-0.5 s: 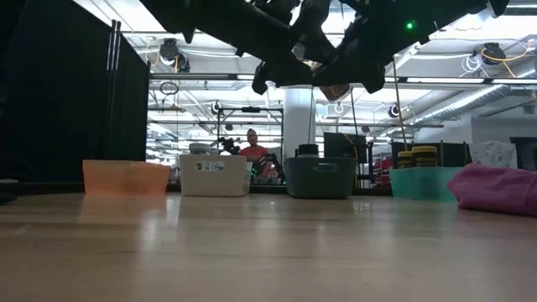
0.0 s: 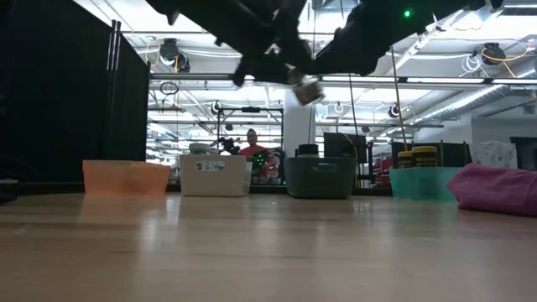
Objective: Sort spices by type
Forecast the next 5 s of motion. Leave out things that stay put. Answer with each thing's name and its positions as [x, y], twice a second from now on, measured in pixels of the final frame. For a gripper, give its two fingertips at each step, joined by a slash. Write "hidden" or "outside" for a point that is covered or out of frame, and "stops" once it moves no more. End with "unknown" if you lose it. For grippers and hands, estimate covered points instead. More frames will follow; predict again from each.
small clear jar of brown spice: [305, 88] [243, 105] [180, 121] [143, 139] [143, 155] hidden hidden hidden hidden hidden hidden
robot's left gripper: [306, 85]/[319, 76] [240, 100]/[251, 96] [159, 104]/[170, 106] [141, 137]/[154, 139] [139, 156]/[152, 157] [149, 171]/[162, 171] [146, 175]/[164, 175] [152, 139]/[170, 138] [182, 56]/[176, 41] [164, 40]/[157, 31] [152, 75]/[149, 69]
robot's right gripper: [308, 68]/[318, 57] [312, 59]/[323, 51] [314, 68]/[324, 60] [312, 66]/[322, 60] [312, 67]/[322, 61] [312, 68]/[322, 61] [313, 71]/[323, 64] [310, 68]/[319, 63] [290, 17]/[295, 22] [320, 2]/[324, 9] outside/[397, 12]

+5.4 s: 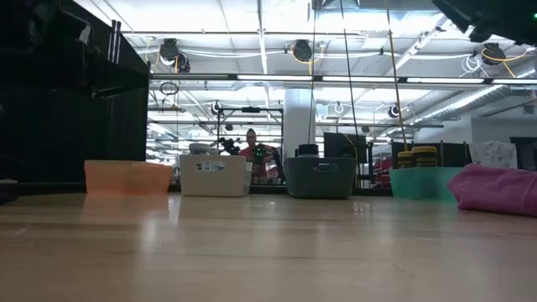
robot's right gripper: outside [440, 5]/[434, 16] [438, 40]/[423, 47] outside outside stops

